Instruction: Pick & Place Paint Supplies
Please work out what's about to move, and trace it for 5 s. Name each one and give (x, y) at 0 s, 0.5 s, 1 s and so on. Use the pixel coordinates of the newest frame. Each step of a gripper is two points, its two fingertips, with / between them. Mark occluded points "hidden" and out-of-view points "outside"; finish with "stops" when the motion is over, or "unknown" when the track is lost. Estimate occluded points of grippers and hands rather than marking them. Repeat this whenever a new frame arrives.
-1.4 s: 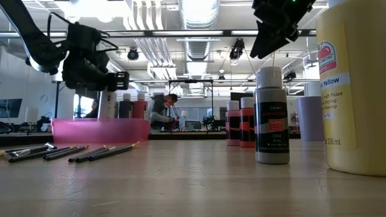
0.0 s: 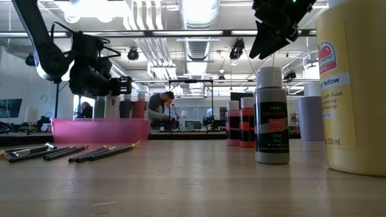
robot's left gripper: (113, 92)/(119, 92) (111, 94)/(118, 94) (111, 96)/(118, 96) (112, 96)/(120, 96) (112, 92)/(122, 92) (119, 57)/(129, 55) (150, 25)/(153, 18) (161, 14)/(161, 7) (153, 50)/(153, 44) (145, 68)/(145, 63) (142, 73)/(142, 69)
robot's right gripper: (251, 58)/(260, 59) (251, 58)/(259, 59) (252, 58)/(259, 59) (252, 58)/(259, 59) (252, 58)/(259, 59) (252, 58)/(259, 59) (251, 58)/(260, 59) (251, 58)/(260, 60) (246, 40)/(252, 44) (238, 15)/(243, 22) (261, 19)/(263, 27)

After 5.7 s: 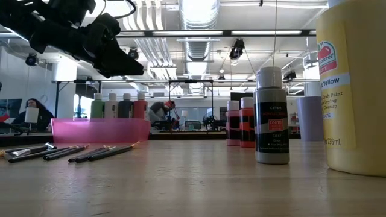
large yellow paint bottle: (359, 86) (359, 86) (359, 86) (359, 86) (358, 86) (357, 86) (352, 85) (356, 72) (346, 51) (315, 48) (294, 43)
robot's left gripper: (143, 73)/(143, 68) (143, 72)/(142, 68) (143, 72)/(143, 68) (143, 72)/(143, 68) (143, 72)/(143, 68) (143, 72)/(143, 68) (143, 72)/(143, 68) (145, 66)/(143, 61) (157, 36)/(149, 26) (191, 16)/(181, 6) outside
robot's right gripper: outside outside outside outside (384, 72)/(368, 92) (345, 66)/(337, 87) (332, 71)/(328, 85) (352, 62)/(342, 75) (331, 21)/(319, 40) (303, 23)/(295, 39) (283, 13)/(278, 31)

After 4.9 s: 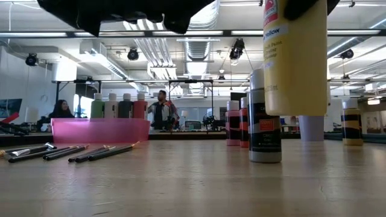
large yellow paint bottle: (296, 46) (289, 33) (288, 32) (285, 32) (282, 32) (280, 32) (261, 42) (206, 38) (163, 39) (140, 54) (120, 69)
robot's left gripper: outside outside outside outside outside outside outside outside outside (141, 31)/(146, 30) (122, 51)/(128, 51)
robot's right gripper: (286, 19)/(280, 36) (279, 3)/(273, 23) (277, 1)/(271, 21) outside/(267, 20) outside/(263, 19) outside/(262, 20) outside/(263, 18) outside/(303, 31) (302, 34)/(293, 53) (262, 29)/(268, 38) (265, 37)/(273, 44)

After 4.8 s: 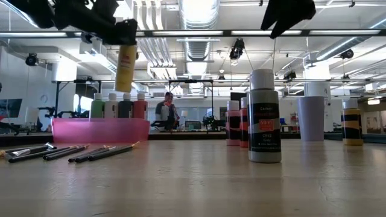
large yellow paint bottle: (126, 62) (111, 78) (96, 95) (92, 102) (96, 109) (99, 114) stops
robot's left gripper: (129, 43)/(135, 43) (112, 62)/(118, 62) (95, 75)/(103, 76) (89, 83)/(97, 83) (95, 89)/(102, 89) (96, 95)/(104, 95) (97, 95)/(105, 96) (96, 91)/(107, 91) (108, 60)/(119, 59) (138, 39)/(141, 34) (142, 44)/(137, 34)
robot's right gripper: (264, 32)/(272, 39) (265, 43)/(272, 49) (265, 44)/(271, 49) (263, 42)/(270, 49) (262, 41)/(269, 48) (263, 42)/(268, 48) (264, 42)/(268, 48) (264, 43)/(268, 48) (265, 43)/(268, 47) (265, 44)/(267, 47) (259, 26)/(259, 31)

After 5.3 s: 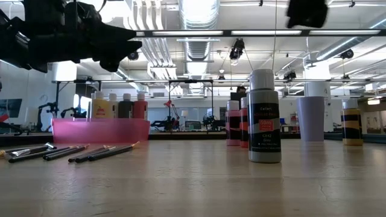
large purple paint bottle: hidden hidden hidden hidden hidden hidden hidden hidden hidden (382, 66) (369, 33)
robot's left gripper: (142, 45)/(137, 34) (142, 45)/(137, 35) (142, 45)/(137, 35) (143, 42)/(138, 32) (143, 42)/(138, 32) (143, 45)/(138, 35) (143, 47)/(138, 38) (143, 47)/(138, 38) (143, 47)/(138, 38) (143, 47)/(138, 38) (146, 32)/(137, 20)
robot's right gripper: (293, 18)/(294, 28) outside outside outside outside outside outside outside outside outside outside/(347, 5)

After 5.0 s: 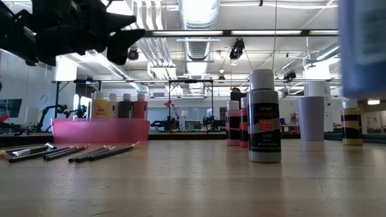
large purple paint bottle: (369, 33) (295, 33) (221, 33) (199, 39) (192, 41) (192, 41) (192, 42) (189, 53) (168, 57) (139, 52) (121, 62)
robot's left gripper: (146, 32)/(137, 20) (158, 11)/outside (171, 10)/outside (188, 3)/outside outside (208, 0)/outside outside (207, 1)/outside (195, 20)/(192, 14) (150, 22)/(153, 20) (125, 38)/(130, 37)
robot's right gripper: outside/(347, 5) outside/(256, 21) (211, 19)/(213, 33) (189, 34)/(193, 42) (184, 39)/(189, 45) (184, 39)/(189, 46) (184, 39)/(189, 45) (184, 39)/(189, 47) (196, 27)/(202, 43) (223, 27)/(226, 45) (221, 27)/(225, 41)

